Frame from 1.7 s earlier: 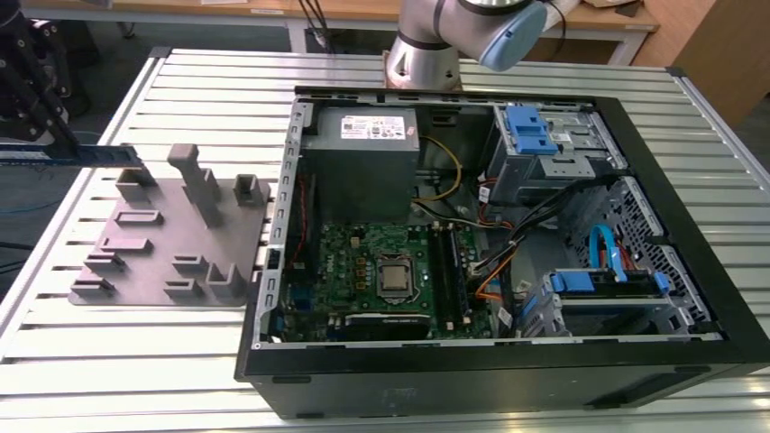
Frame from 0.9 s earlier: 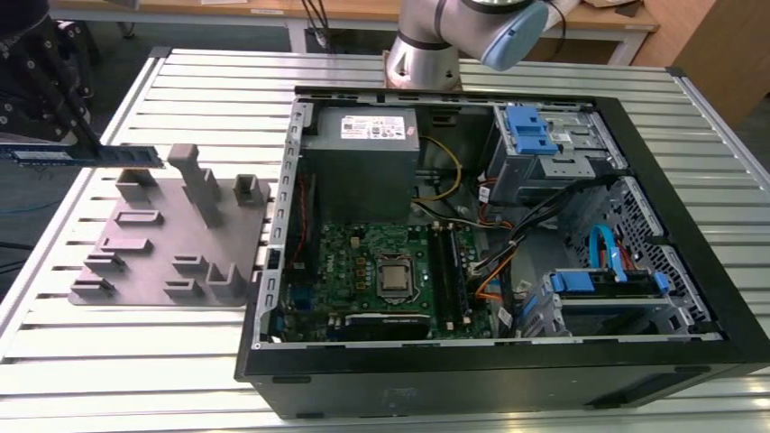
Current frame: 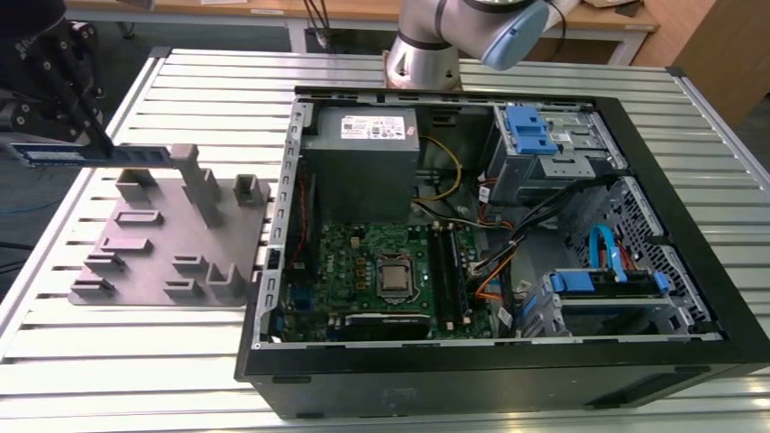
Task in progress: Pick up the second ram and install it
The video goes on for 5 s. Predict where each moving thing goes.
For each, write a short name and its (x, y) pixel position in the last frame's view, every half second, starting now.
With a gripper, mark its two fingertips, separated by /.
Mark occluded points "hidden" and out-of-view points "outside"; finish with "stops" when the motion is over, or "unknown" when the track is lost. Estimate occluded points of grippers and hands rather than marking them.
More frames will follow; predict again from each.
blue RAM stick: (93, 155) (99, 155) (104, 155) (114, 156) (125, 156) (138, 156) (149, 156) (161, 156) (172, 157) (184, 158) (195, 156)
gripper: (103, 153)/(101, 157) (108, 154)/(107, 157) (113, 154)/(111, 157) (123, 154)/(121, 157) (135, 154)/(134, 157) (147, 154)/(145, 157) (158, 155)/(156, 158) (169, 155)/(168, 158) (180, 155)/(179, 158) (190, 155)/(189, 158) (201, 155)/(200, 158)

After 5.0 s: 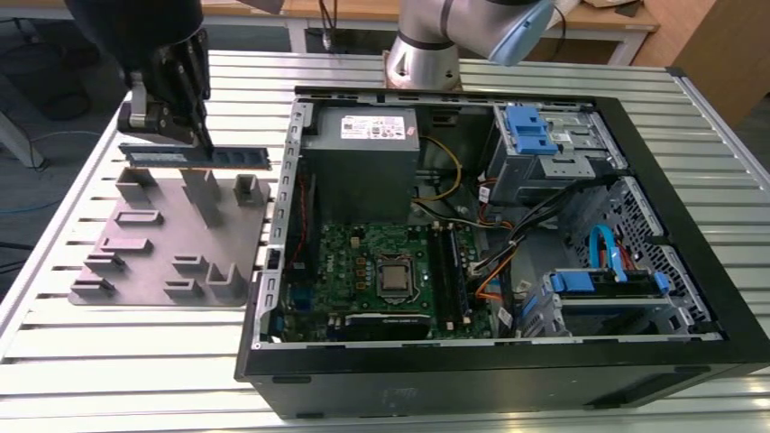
blue RAM stick: (195, 156) (205, 157) (216, 158) (226, 158) (236, 158) (248, 158) (262, 158) (276, 159) (290, 159) (304, 160) (324, 161)
gripper: (201, 155)/(200, 158) (211, 156)/(210, 158) (222, 156)/(221, 159) (234, 156)/(234, 159) (245, 156)/(244, 159) (255, 156)/(254, 159) (265, 157)/(265, 160) (279, 157)/(279, 160) (296, 159)/(296, 161) (312, 160)/(312, 162) (330, 160)/(329, 163)

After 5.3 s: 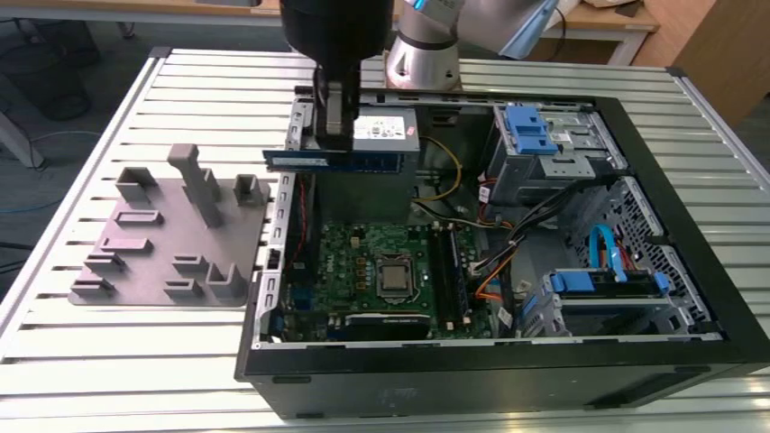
blue RAM stick: (333, 161) (348, 162) (362, 163) (378, 163) (394, 164) (410, 165) (424, 165) (432, 168) (434, 173) (434, 179) (433, 185)
gripper: (340, 161)/(339, 164) (354, 161)/(354, 164) (369, 162)/(369, 165) (383, 162)/(383, 165) (398, 163)/(398, 166) (414, 164)/(414, 166) (428, 164)/(429, 167) (439, 166)/(439, 169) (441, 171)/(441, 174) (440, 178)/(440, 180) (438, 184)/(439, 187)

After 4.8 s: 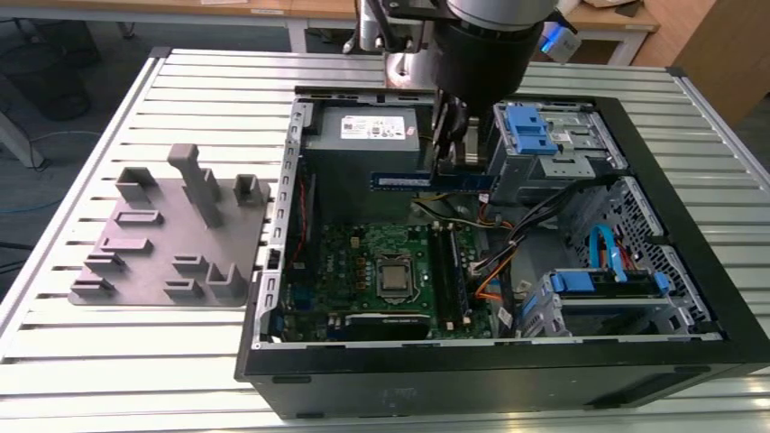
blue RAM stick: (433, 183) (432, 189) (431, 194) (430, 199) (430, 204) (429, 208) (428, 213) (428, 217) (430, 223) (430, 228) (430, 231)
gripper: (439, 181)/(439, 184) (437, 187)/(438, 190) (436, 192)/(437, 195) (435, 197)/(436, 200) (434, 202)/(435, 205) (433, 207)/(434, 210) (432, 211)/(433, 214) (432, 216)/(432, 219) (432, 220)/(432, 223) (434, 225)/(434, 228) (434, 229)/(434, 231)

